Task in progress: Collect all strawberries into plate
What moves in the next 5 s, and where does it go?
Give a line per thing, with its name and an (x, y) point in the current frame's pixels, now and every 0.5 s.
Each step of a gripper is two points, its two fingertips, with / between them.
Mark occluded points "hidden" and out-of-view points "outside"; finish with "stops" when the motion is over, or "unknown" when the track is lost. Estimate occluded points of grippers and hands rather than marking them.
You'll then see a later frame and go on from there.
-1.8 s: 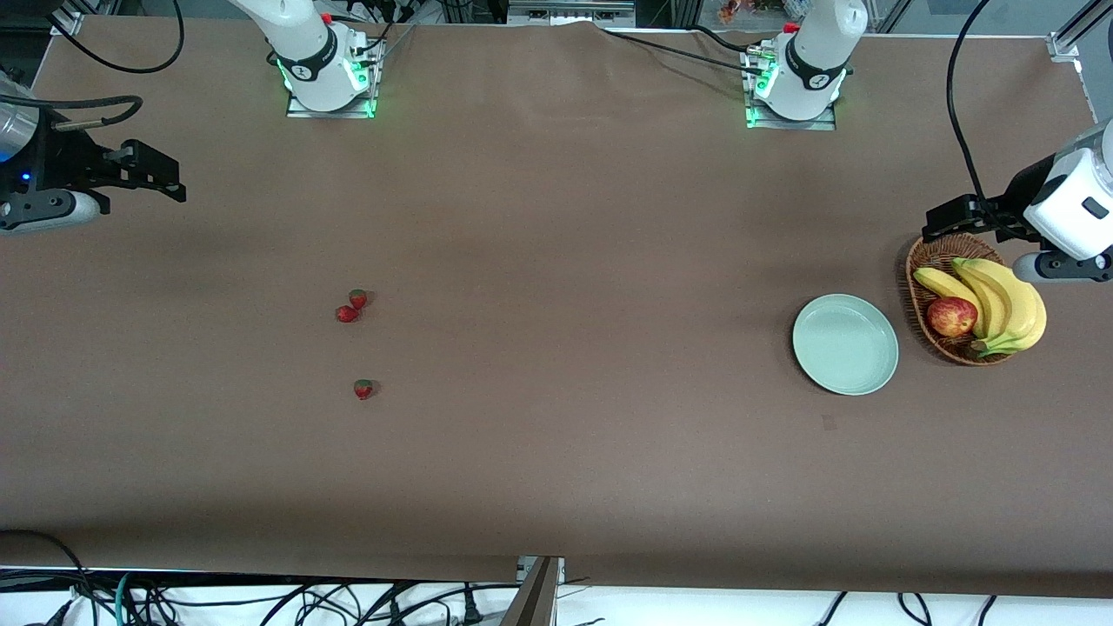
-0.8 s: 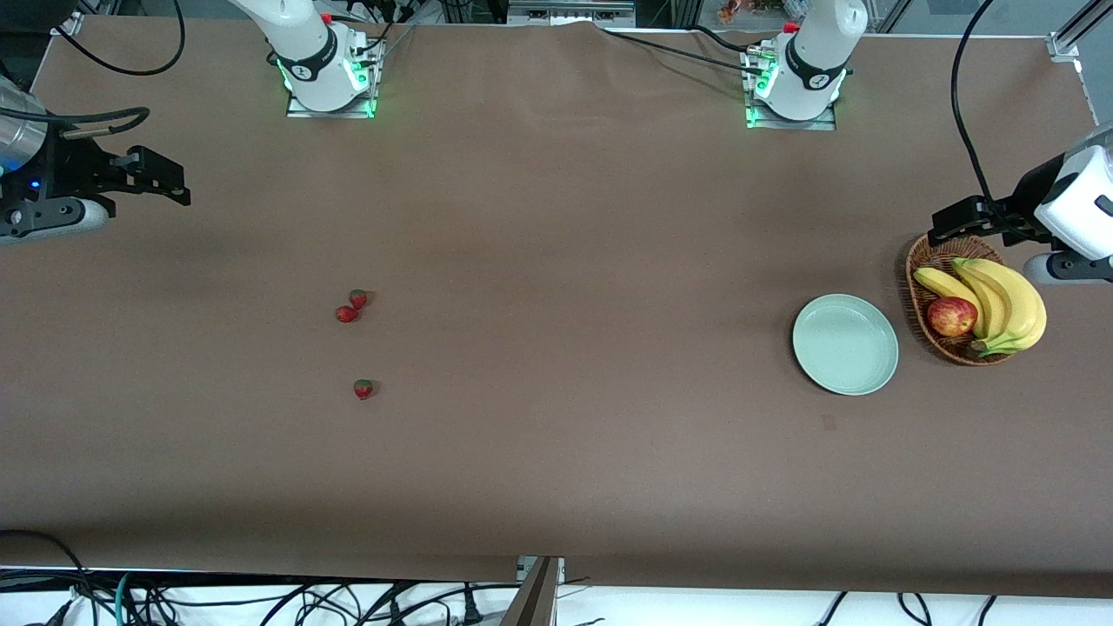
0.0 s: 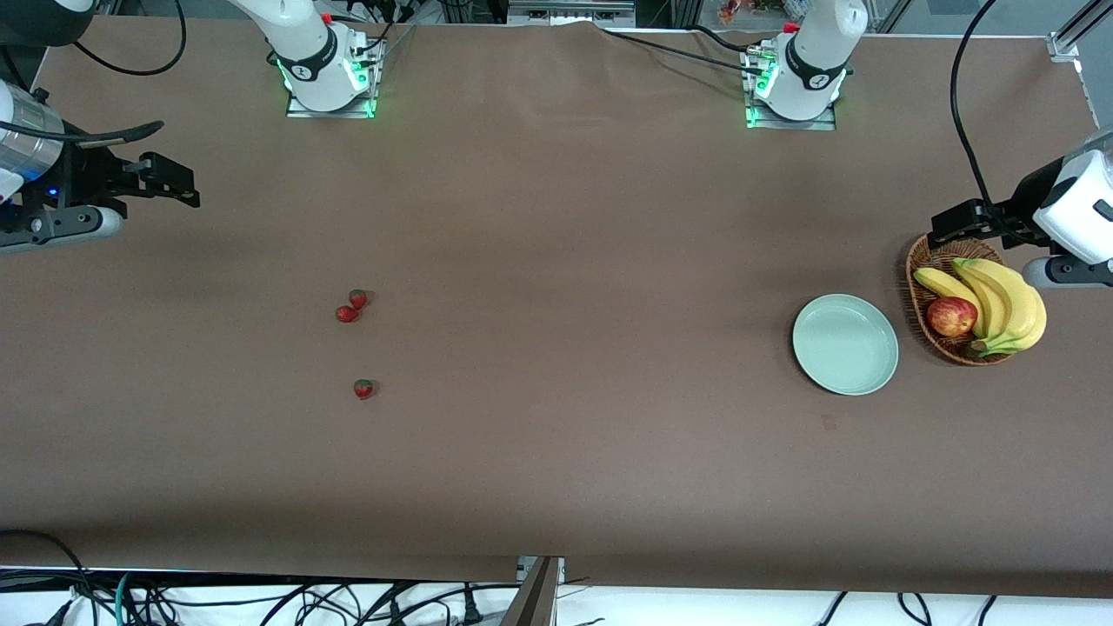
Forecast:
red strawberry: (346, 315) (346, 315) (346, 315) (346, 315) (346, 315) (346, 315) hidden hidden (504, 314) (599, 299) (655, 328)
robot's left gripper: (930, 243)/(998, 241) (930, 243)/(998, 242) (931, 243)/(998, 242) (931, 243)/(998, 242) (931, 243)/(999, 242) (931, 243)/(999, 242) (930, 245)/(997, 244) (914, 257)/(980, 256) (902, 271)/(965, 270) (869, 323)/(926, 321) (847, 349)/(900, 348)
robot's right gripper: (130, 213)/(196, 202) (195, 252)/(251, 243) (282, 286)/(330, 282) (315, 316)/(359, 313) (323, 318)/(358, 316) (332, 321)/(351, 319) (324, 328)/(342, 326) (380, 331)/(400, 331) (497, 312)/(516, 316) (592, 305)/(608, 312) (647, 286)/(666, 296)

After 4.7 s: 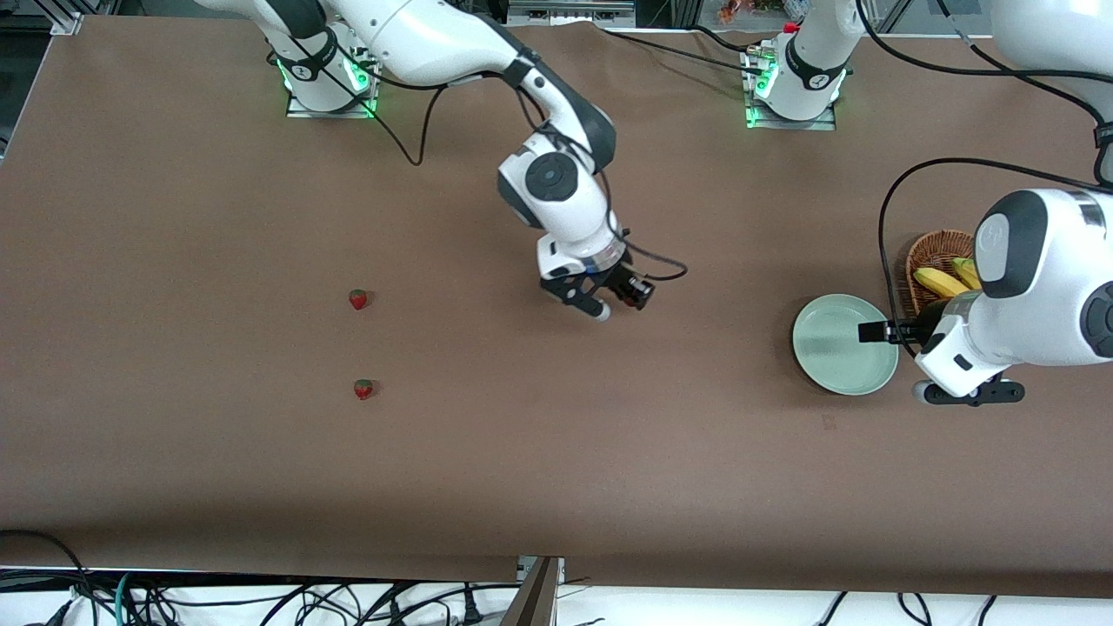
red strawberry: (633, 294) (667, 346) (682, 381) (689, 396) hidden hidden hidden hidden hidden hidden hidden
robot's left gripper: (861, 334)/(916, 332) (839, 353)/(891, 352) (787, 362)/(837, 364) (702, 384)/(749, 388) (669, 398)/(714, 403) (659, 395)/(705, 401) (664, 390)/(699, 394) (677, 392)/(694, 394) (753, 388)/(771, 393) (813, 348)/(829, 355) (828, 317)/(843, 324)
robot's right gripper: (626, 297)/(642, 305) (641, 289)/(667, 304) (577, 308)/(613, 326) (461, 329)/(505, 334) (377, 360)/(422, 356) (343, 375)/(383, 367) (336, 380)/(371, 375) (345, 383)/(377, 379) (350, 387)/(374, 383) (355, 387)/(371, 385) (366, 385)/(382, 383)

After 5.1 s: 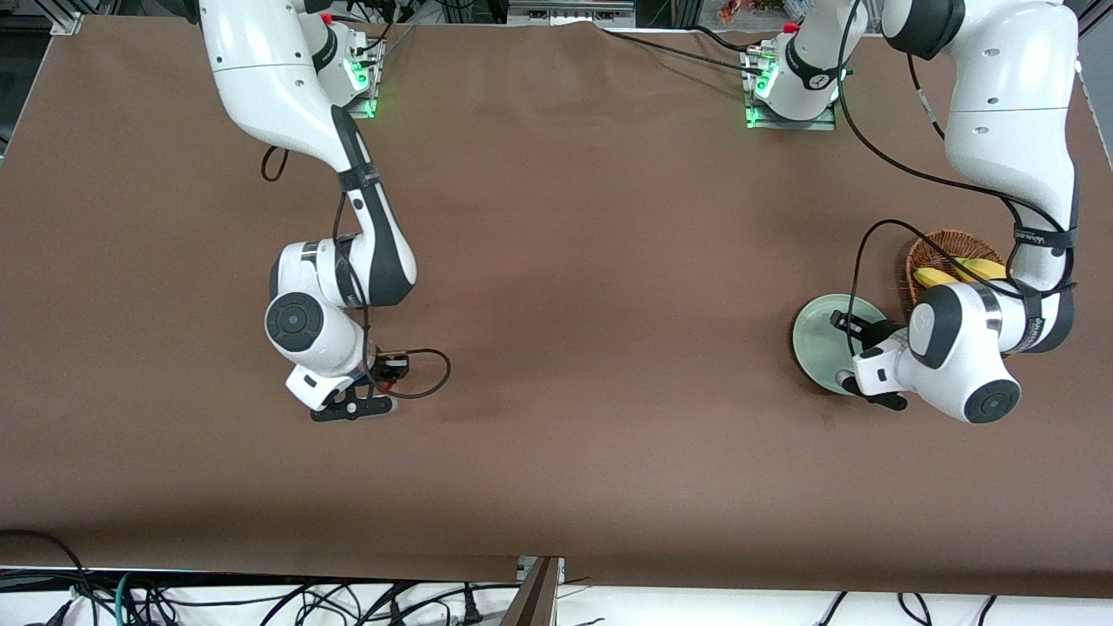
red strawberry: (383, 384) (440, 361) (508, 335) (570, 323) (625, 333) (689, 364) (719, 374) (720, 377) hidden hidden hidden
robot's left gripper: (834, 314)/(849, 321) (831, 316)/(866, 331) (810, 334)/(853, 354) (802, 344)/(847, 363) (798, 354)/(843, 374) (793, 365)/(838, 383) (729, 370)/(775, 381) (711, 368)/(756, 374) (698, 366)/(743, 368) (704, 370)/(736, 370) (706, 370)/(730, 369)
robot's right gripper: (375, 381)/(391, 379) (428, 358)/(444, 359) (502, 326)/(517, 330) (568, 316)/(582, 323) (609, 316)/(625, 329) (601, 316)/(626, 341) (554, 325)/(586, 347) (464, 339)/(503, 350) (394, 328)/(435, 333) (352, 303)/(391, 304) (338, 300)/(372, 300)

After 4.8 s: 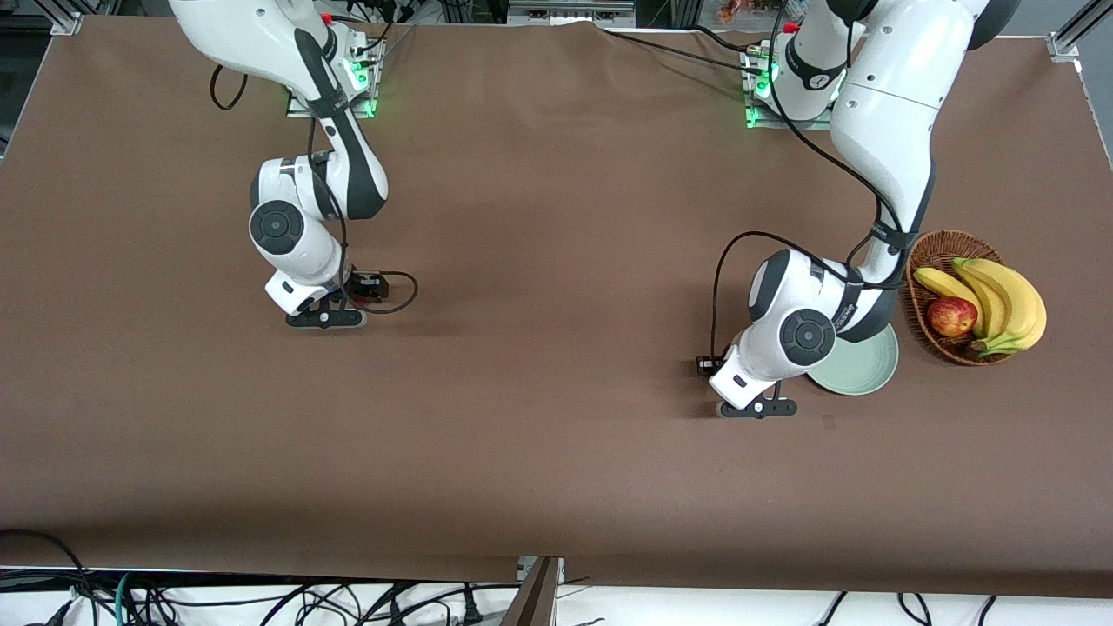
red strawberry: hidden hidden hidden hidden hidden (614, 316) (657, 325) (656, 322) hidden hidden hidden
robot's left gripper: (705, 370)/(731, 369) (710, 371)/(724, 370) (715, 373)/(729, 373) (784, 356)/(800, 358) (830, 324)/(845, 328) (843, 327)/(857, 332) (828, 337)/(863, 349) (737, 334)/(783, 345) (690, 326)/(735, 334) (640, 322)/(685, 326) (636, 322)/(677, 326)
robot's right gripper: (337, 300)/(376, 299) (344, 300)/(367, 299) (349, 300)/(363, 300) (392, 307)/(407, 307) (518, 297)/(532, 303) (610, 308)/(623, 321) (628, 312)/(649, 337) (589, 306)/(622, 334) (467, 302)/(517, 320) (331, 246)/(391, 248) (224, 203)/(289, 201)

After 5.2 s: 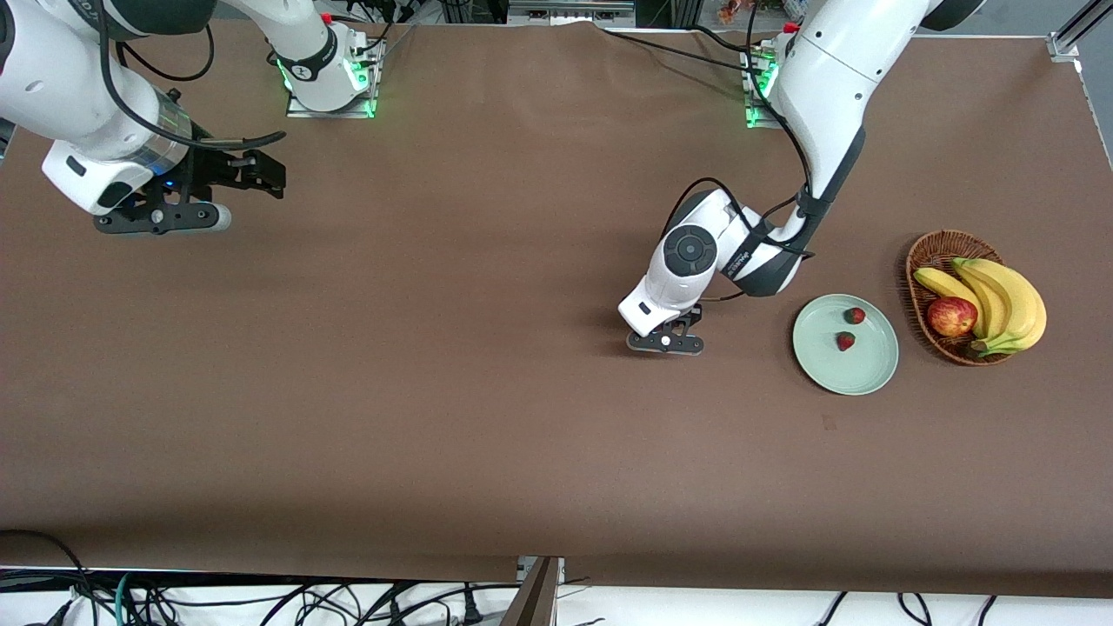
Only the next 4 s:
robot's left gripper: (638, 321)/(668, 324) (646, 323)/(662, 324) (690, 348)/(707, 351) (798, 355)/(816, 362) (814, 337)/(833, 344) (823, 335)/(873, 348) (873, 310)/(936, 320) (920, 249)/(989, 254) (921, 254)/(988, 257)
robot's right gripper: (214, 197)/(279, 193) (190, 214)/(255, 208) (182, 219)/(250, 213) (189, 225)/(259, 216) stops

